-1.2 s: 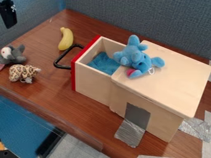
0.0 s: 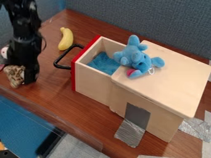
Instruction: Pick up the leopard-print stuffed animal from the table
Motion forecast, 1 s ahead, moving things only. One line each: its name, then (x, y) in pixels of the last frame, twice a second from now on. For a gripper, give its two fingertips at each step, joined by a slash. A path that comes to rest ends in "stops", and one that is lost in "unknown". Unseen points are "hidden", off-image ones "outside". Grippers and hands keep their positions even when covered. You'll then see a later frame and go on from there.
leopard-print stuffed animal: (20, 75) (21, 57) (19, 23)
black robot gripper: (30, 82)/(14, 67) (30, 64)/(18, 53) (29, 28)/(16, 18)

